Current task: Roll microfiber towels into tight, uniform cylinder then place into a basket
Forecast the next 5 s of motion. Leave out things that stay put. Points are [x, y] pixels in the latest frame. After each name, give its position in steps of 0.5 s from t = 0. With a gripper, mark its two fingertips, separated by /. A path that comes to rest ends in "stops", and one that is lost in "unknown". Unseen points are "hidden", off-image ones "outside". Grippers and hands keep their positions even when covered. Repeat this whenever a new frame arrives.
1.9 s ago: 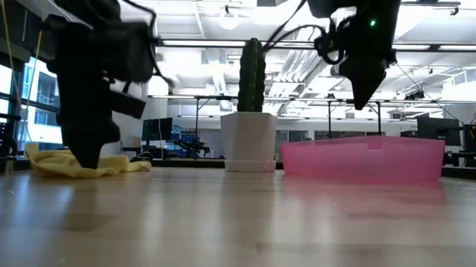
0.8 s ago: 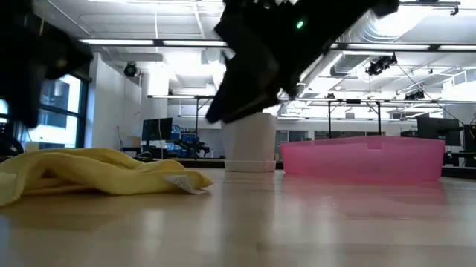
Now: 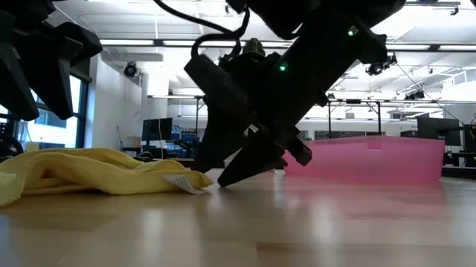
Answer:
yellow microfiber towel: [93, 173] [93, 173] [91, 174] [124, 180] [140, 183] [145, 182] [151, 182] [164, 181] [178, 177] [186, 162] [216, 137]
robot's left gripper: [69, 105]/[37, 104] [70, 105]/[38, 103] [97, 138]/[80, 146] [152, 163]/[152, 171] [221, 144]/[228, 139] [161, 128]/[156, 123] [133, 117]/[118, 110] [134, 117]/[120, 112] [141, 114]/[129, 111] [209, 38]/[214, 35] [223, 21]/[233, 16]
robot's right gripper: [194, 173]/[219, 183] [205, 183]/[223, 187] [190, 170]/[204, 174] [233, 172]/[242, 174] [306, 103]/[312, 104] [280, 145]/[305, 150] [267, 178]/[297, 183] [284, 193]/[296, 193] [296, 175]/[296, 175] [246, 48]/[246, 48] outside

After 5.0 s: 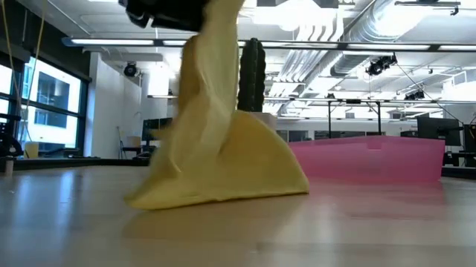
yellow microfiber towel: [216, 137] [283, 88] [278, 99] [274, 108] [275, 108] [280, 109] [282, 109] [295, 106] [211, 82] [189, 80] [212, 83]
robot's left gripper: [223, 21]/[233, 16] [194, 65]/[200, 60] [164, 52]/[165, 45] [184, 50]/[194, 38] [207, 44]/[219, 29] [208, 64]/[220, 49] [201, 119]/[214, 114] [203, 73]/[204, 73] outside outside outside

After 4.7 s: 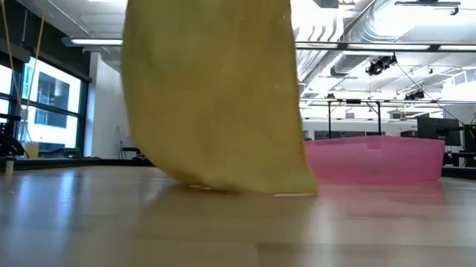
yellow microfiber towel: [214, 89] [211, 79] [208, 69] [217, 68] [216, 63] [208, 88] [167, 133] [159, 167] [165, 177] [168, 175] [170, 173]
robot's left gripper: outside outside outside outside [149, 7]/[149, 7] [145, 20]/[145, 20] [5, 86]/[5, 86] outside outside [110, 137]/[110, 137] [112, 146]/[112, 146]
robot's right gripper: outside outside outside [280, 2]/[280, 2] [277, 1]/[277, 1] [272, 19]/[272, 19] [268, 85]/[268, 85] [274, 132]/[274, 132] [260, 140]/[260, 140] [278, 153]/[278, 153] [272, 154]/[272, 154]

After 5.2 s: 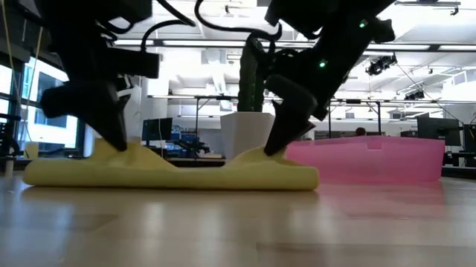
yellow microfiber towel: [171, 172] [176, 171] [178, 171] [177, 171] [178, 173] [178, 174] [178, 174] [179, 174] [184, 175] [199, 176] [225, 176]
robot's left gripper: [128, 141]/[127, 141] [141, 138]/[141, 138] [144, 140]/[144, 140] [141, 142]/[141, 143] [138, 142]/[138, 143] [137, 126]/[137, 135] [137, 120]/[137, 127] [183, 138]/[187, 138] [168, 176]/[173, 179] [169, 175]/[166, 181] [198, 164]/[190, 171]
robot's right gripper: [267, 152]/[267, 152] [268, 153]/[268, 153] [270, 158]/[272, 157] [258, 130]/[263, 130] [275, 162]/[280, 161] [274, 164]/[279, 162] [275, 164]/[279, 162] [276, 165]/[277, 160] [276, 167]/[276, 163] [281, 184]/[282, 180] [285, 185]/[283, 183]

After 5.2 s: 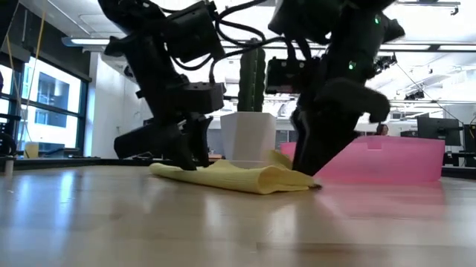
yellow microfiber towel: [238, 177] [239, 177] [238, 178] [234, 179] [213, 181] [188, 183] [164, 185] [162, 185] [152, 188] stops
robot's left gripper: [208, 159]/[199, 167] [183, 152]/[175, 160] [188, 153]/[182, 160] [214, 167]/[214, 169] [148, 182]/[131, 186] [125, 140]/[113, 141] [133, 150]/[119, 149] [123, 163]/[107, 163] [93, 159]/[60, 159] [64, 162]/[9, 173] [79, 169]/[32, 188]
robot's right gripper: [297, 180]/[293, 177] [328, 161]/[318, 155] [319, 175]/[311, 169] [297, 176]/[290, 169] [274, 156]/[269, 149] [224, 140]/[229, 138] [238, 152]/[235, 148] [234, 143]/[229, 143] [271, 152]/[250, 148] [276, 181]/[251, 163] [259, 203]/[237, 183]

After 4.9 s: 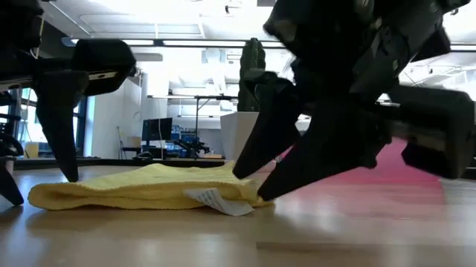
yellow microfiber towel: [152, 188] [151, 187] [155, 186] [136, 177] [146, 174] [151, 179] [158, 170] [157, 173] [156, 177] stops
robot's left gripper: [77, 168]/[30, 185] [99, 173]/[57, 193] [62, 182]/[60, 183] [45, 155]/[44, 155] [68, 146]/[67, 146] [86, 162]/[86, 162] [78, 180]/[77, 181] [76, 182]/[75, 182] [75, 182]/[75, 183] [79, 181]/[79, 182] [81, 181]/[80, 181]
robot's right gripper: [260, 194]/[238, 175] [256, 210]/[238, 192] [250, 204]/[249, 204] [226, 176]/[226, 177] [218, 172]/[218, 173] [223, 179]/[223, 180] [225, 154]/[224, 162] [208, 97]/[200, 103] [174, 139]/[174, 139] [217, 166]/[215, 162] [208, 146]/[208, 144]

